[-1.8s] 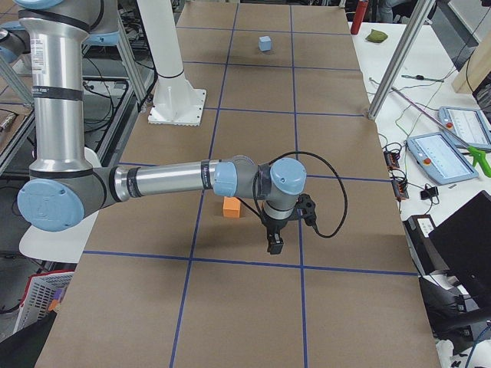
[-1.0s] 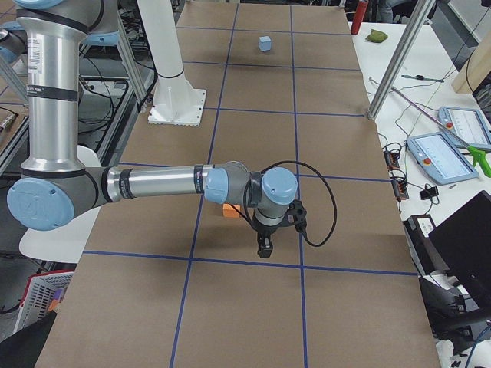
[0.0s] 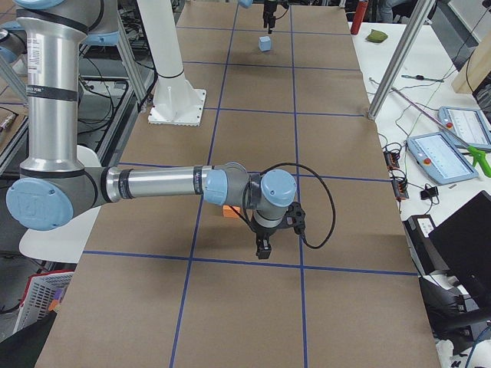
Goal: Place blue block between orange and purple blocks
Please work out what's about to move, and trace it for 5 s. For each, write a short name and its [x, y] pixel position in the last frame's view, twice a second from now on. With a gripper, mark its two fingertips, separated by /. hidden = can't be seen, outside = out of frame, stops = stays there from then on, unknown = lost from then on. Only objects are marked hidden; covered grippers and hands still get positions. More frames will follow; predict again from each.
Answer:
light blue block: [265, 44] [265, 44] [265, 44] [265, 44] [265, 44] [268, 45] [268, 62] [265, 88] [261, 114] [259, 123] [257, 128]
robot's left gripper: [264, 28]/[268, 34] [260, 35]/[264, 42] [260, 36]/[263, 43] [260, 39]/[263, 46] [259, 42]/[262, 50] [261, 45]/[262, 51] [265, 60]/[265, 65] [256, 93]/[255, 99] [256, 118]/[256, 126] [255, 122]/[254, 133] [259, 111]/[259, 122]
robot's right gripper: [256, 227]/[260, 254] [256, 228]/[259, 254] [255, 228]/[259, 254] [255, 228]/[259, 254] [255, 227]/[259, 254] [257, 226]/[261, 252] [259, 220]/[263, 247] [260, 220]/[265, 246] [260, 216]/[265, 243] [260, 214]/[265, 240] [267, 203]/[271, 229]

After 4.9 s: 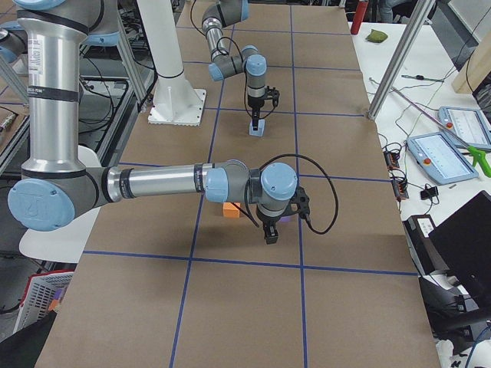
light blue block: [257, 128] hidden hidden [257, 128] [257, 128] [257, 128] [257, 128] [257, 128] [259, 131] [261, 135] [263, 138]
robot's left gripper: [258, 114]/[257, 126] [266, 79]/[267, 88] [265, 57]/[266, 65] stops
robot's right gripper: [265, 206]/[270, 232] [275, 168]/[275, 191] [273, 139]/[271, 157] [268, 124]/[267, 139] [264, 120]/[261, 135] [261, 118]/[259, 132] [258, 119]/[256, 133] [258, 121]/[256, 135] [259, 123]/[258, 136] [259, 126]/[258, 134] [265, 131]/[263, 141]

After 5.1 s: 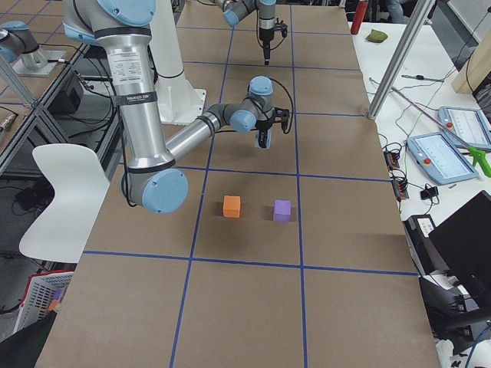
light blue block: [263, 139] [262, 171] [260, 187] [257, 201] [258, 207] stops
robot's left gripper: [264, 57]/[265, 66] [264, 57]/[265, 66] [264, 57]/[265, 65] [264, 57]/[265, 65] [264, 57]/[265, 65] [263, 57]/[265, 65] [263, 57]/[265, 65] [263, 57]/[265, 65] [264, 57]/[265, 65] [267, 51]/[268, 58] [278, 25]/[277, 33]
robot's right gripper: [265, 135]/[264, 145] [264, 168]/[264, 179] [260, 193]/[259, 205] [259, 202]/[258, 214] [260, 207]/[259, 219] [262, 205]/[261, 216] [261, 204]/[260, 216] [261, 199]/[260, 218] [258, 193]/[257, 212] [265, 188]/[262, 210] [271, 199]/[268, 223]

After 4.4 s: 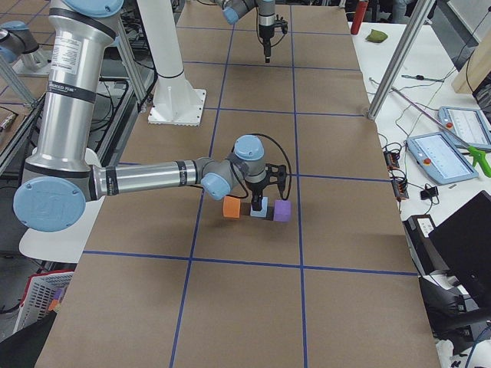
robot's left gripper: [265, 54]/[267, 62] [274, 33]/[274, 41] [284, 5]/[281, 12] outside/[281, 1] outside outside outside stops
robot's right gripper: [263, 187]/[261, 208] [269, 197]/[266, 220] [282, 200]/[281, 225] [285, 203]/[285, 228] [284, 204]/[284, 230] [286, 200]/[287, 226] stops

